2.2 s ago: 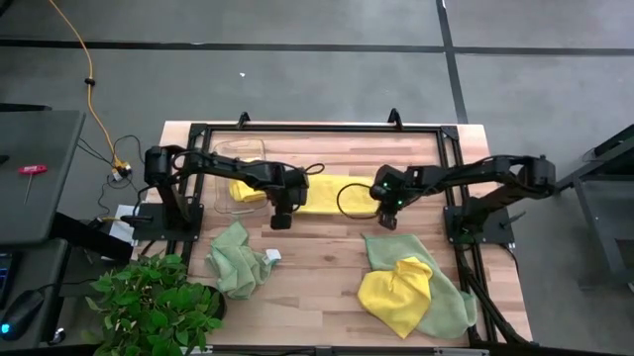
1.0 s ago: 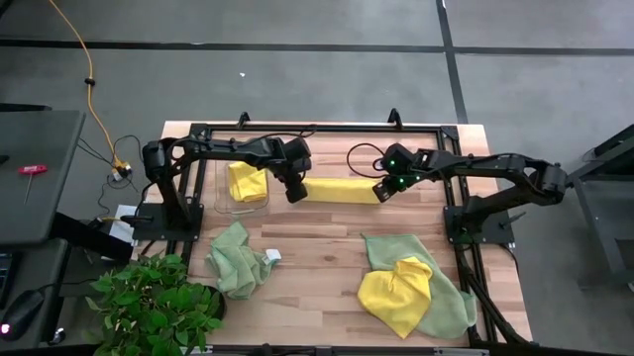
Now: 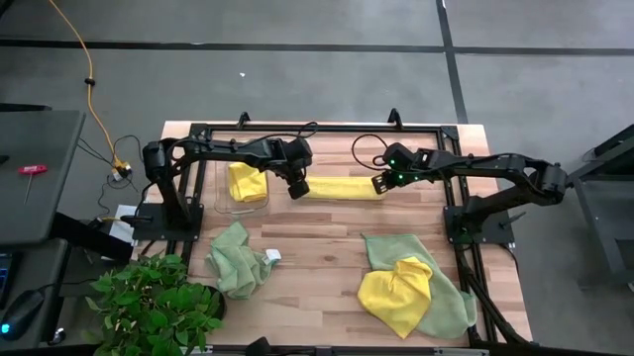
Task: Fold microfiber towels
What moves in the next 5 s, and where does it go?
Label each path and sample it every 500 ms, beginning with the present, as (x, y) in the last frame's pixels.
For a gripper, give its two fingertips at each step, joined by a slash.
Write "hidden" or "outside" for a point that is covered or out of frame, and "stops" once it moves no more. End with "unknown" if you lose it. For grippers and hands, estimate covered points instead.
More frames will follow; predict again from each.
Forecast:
yellow microfiber towel: (341, 188) (341, 188) (341, 188) (341, 188) (349, 187) (357, 187) (366, 185) (362, 185) (357, 183) (353, 183) (349, 185)
robot's left gripper: (298, 173)/(300, 175) (301, 165)/(305, 174) (309, 182)/(312, 190) (306, 181)/(308, 190) (304, 184)/(307, 192) (317, 183)/(320, 192) (323, 183)/(324, 192) (325, 189)/(326, 192) (328, 192)/(328, 192) stops
robot's right gripper: (382, 180)/(386, 179) (382, 179)/(390, 176) (380, 191)/(388, 188) (370, 190)/(378, 189) (369, 191)/(375, 190) (395, 183)/(395, 183) (407, 179)/(407, 179) (392, 181)/(392, 181) (381, 177)/(381, 177) (367, 178)/(367, 178) (353, 185)/(353, 185)

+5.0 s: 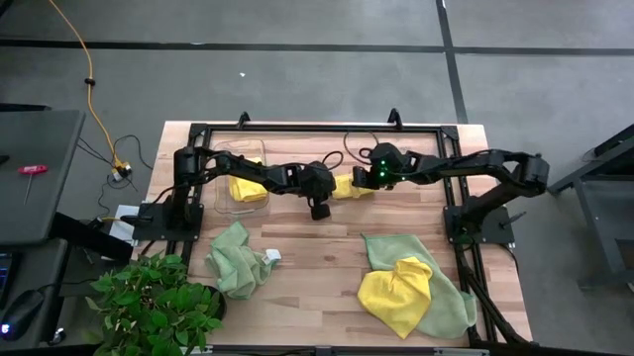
yellow microfiber towel: (349, 185) (348, 186) (348, 186) (348, 185) (349, 185) (349, 184) (348, 183) (346, 183) (346, 182) (345, 184) (348, 212)
robot's left gripper: (332, 194)/(332, 194) (332, 193)/(332, 193) (331, 193)/(331, 193) (328, 190)/(328, 190) (332, 173)/(332, 173) (347, 188)/(347, 188) (334, 189)/(334, 189) (328, 180)/(328, 180) (328, 165)/(328, 165) (326, 185)/(326, 185) (329, 220)/(329, 220)
robot's right gripper: (353, 185)/(353, 185) (346, 184)/(346, 184) (340, 177)/(344, 179) (338, 168)/(343, 171) (353, 177)/(359, 177) (363, 182)/(363, 182) (363, 190)/(363, 189) (363, 186)/(363, 186) (355, 200)/(355, 200) (358, 199)/(358, 199) (360, 183)/(360, 183)

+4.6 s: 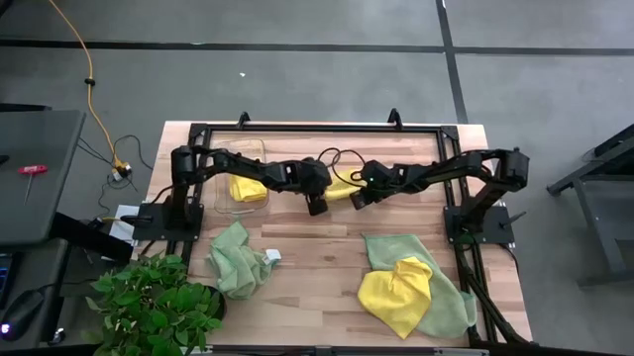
yellow microfiber towel: (345, 184) (349, 220) (350, 222) (349, 220) (349, 215) (348, 210) stops
robot's left gripper: (325, 190)/(325, 190) (332, 227)/(332, 227) (332, 215)/(332, 215) (329, 199)/(329, 199) (330, 211)/(330, 211) (319, 199)/(319, 199) (335, 207)/(335, 207) (330, 198)/(335, 203) (337, 197)/(346, 203) (334, 205)/(344, 211) (343, 209)/(348, 213)
robot's right gripper: (358, 198)/(358, 198) (360, 181)/(360, 181) (362, 186)/(362, 186) (365, 229)/(365, 229) (367, 221)/(367, 221) (360, 174)/(360, 174) (384, 168)/(384, 168) (393, 162)/(393, 162) stops

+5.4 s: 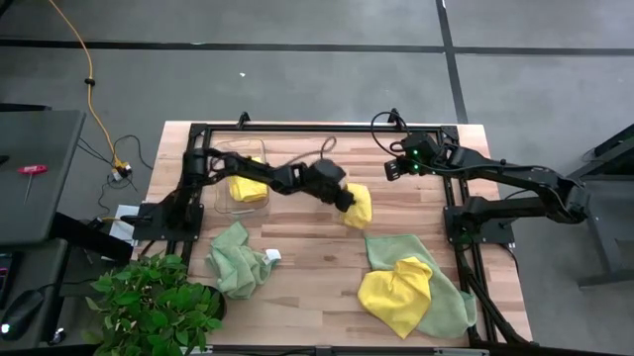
yellow microfiber towel: (357, 206) (344, 157) (298, 132) (256, 148) (248, 165) (249, 171) (253, 172) (259, 170) (259, 169) (255, 169) (253, 170)
clear plastic container: (242, 177) (242, 177) (242, 177) (242, 177) (242, 177) (242, 177) (247, 173) (257, 167) (262, 165) (260, 167) (256, 170)
folded yellow towel: (248, 181) (248, 181) (248, 181) (248, 181) (248, 181) (248, 181) (252, 179) (261, 174) (266, 172) (264, 173) (261, 175)
robot's left gripper: (355, 202)/(355, 202) (341, 156)/(341, 156) (294, 132)/(294, 132) (246, 149)/(246, 149) (246, 169)/(246, 169) (257, 173)/(257, 173) (249, 172)/(249, 172) (255, 173)/(255, 173) (255, 160)/(255, 160) (248, 170)/(248, 170) (246, 168)/(250, 168)

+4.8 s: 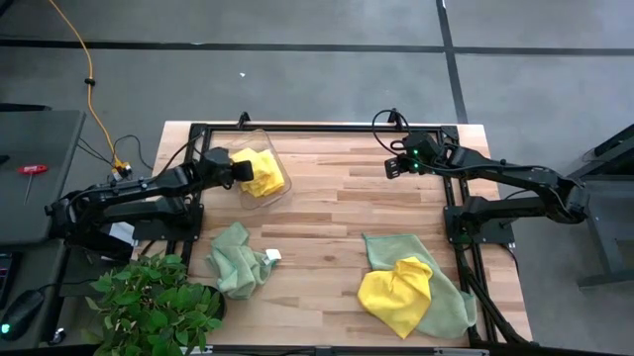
robot's left gripper: (246, 169)/(248, 169) (244, 163)/(251, 164) (242, 150)/(250, 152) (253, 171)/(254, 171) (260, 161)/(260, 161) (280, 129)/(282, 130) (301, 144)/(305, 151) (305, 157)/(307, 165) stops
robot's right gripper: (394, 160)/(394, 160) (394, 160)/(394, 160) (394, 159)/(394, 159) (394, 159)/(394, 159) (394, 160)/(394, 160) (394, 160)/(394, 160) (389, 156)/(389, 156) (373, 158)/(374, 156) (383, 215)/(385, 208) (406, 258)/(406, 249) (410, 268)/(409, 259)

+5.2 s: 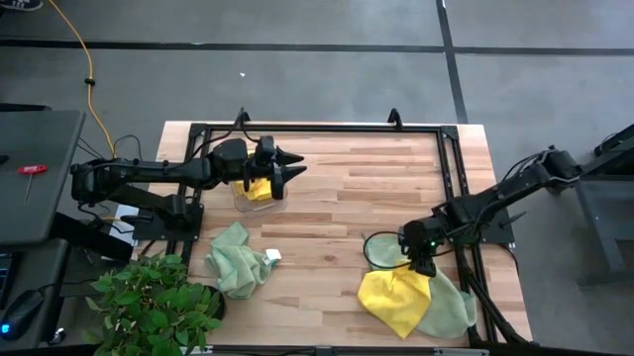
crumpled yellow towel: (396, 296) (396, 296) (375, 248) (355, 200) (357, 192) (360, 191) (361, 191) (361, 191) (361, 191) (359, 191) (354, 188)
robot's left gripper: (304, 158)/(307, 167) (304, 158)/(307, 166) (303, 155)/(306, 163) (303, 154)/(306, 163) (302, 157)/(306, 165) (314, 177)/(317, 186) (359, 201)/(359, 211) (370, 218)/(368, 227) (371, 218)/(369, 228) (369, 221)/(369, 222) (353, 223)/(353, 223)
robot's right gripper: (409, 268)/(409, 259) (408, 265)/(408, 264) (375, 208)/(375, 208) (368, 175)/(368, 175) (350, 156)/(350, 156) (365, 148)/(365, 148) (362, 153)/(362, 153) (360, 153)/(363, 154) (360, 152)/(362, 153) (355, 155)/(357, 156) (354, 154)/(357, 154)

